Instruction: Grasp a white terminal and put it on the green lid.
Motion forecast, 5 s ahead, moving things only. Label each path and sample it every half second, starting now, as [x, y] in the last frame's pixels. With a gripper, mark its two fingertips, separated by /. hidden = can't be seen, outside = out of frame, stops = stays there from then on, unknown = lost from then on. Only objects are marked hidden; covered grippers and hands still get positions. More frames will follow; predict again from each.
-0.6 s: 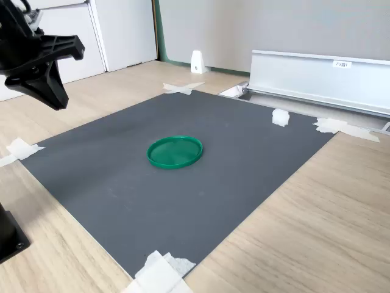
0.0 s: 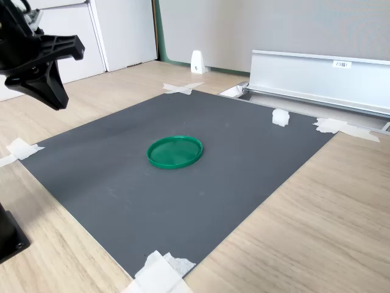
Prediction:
white terminal block: [280, 117] [280, 117] [280, 117] [280, 117] [280, 117] [280, 117] [280, 117] [280, 117] [280, 115] [280, 111] [280, 106]
gripper: [63, 103]/[63, 103] [63, 103]/[63, 103] [55, 90]/[55, 90] [77, 55]/[95, 52] [176, 32]/[197, 26] [233, 48]/[264, 37] [257, 56]/[285, 43] [264, 81]/[287, 68] [265, 112]/[286, 98] [267, 125]/[288, 113] [276, 118]/[281, 117]

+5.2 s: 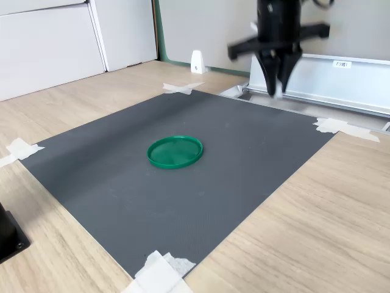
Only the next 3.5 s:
white terminal block: [278, 90] [207, 73] [148, 112] [156, 125] [164, 137] [171, 147] stops
gripper: [272, 90]/[278, 89] [206, 73]/[213, 73] [148, 113]/[155, 113] [168, 123]/[174, 122] [170, 139]/[176, 138] [157, 138]/[187, 135] [164, 18]/[165, 18] [116, 3]/[116, 3]

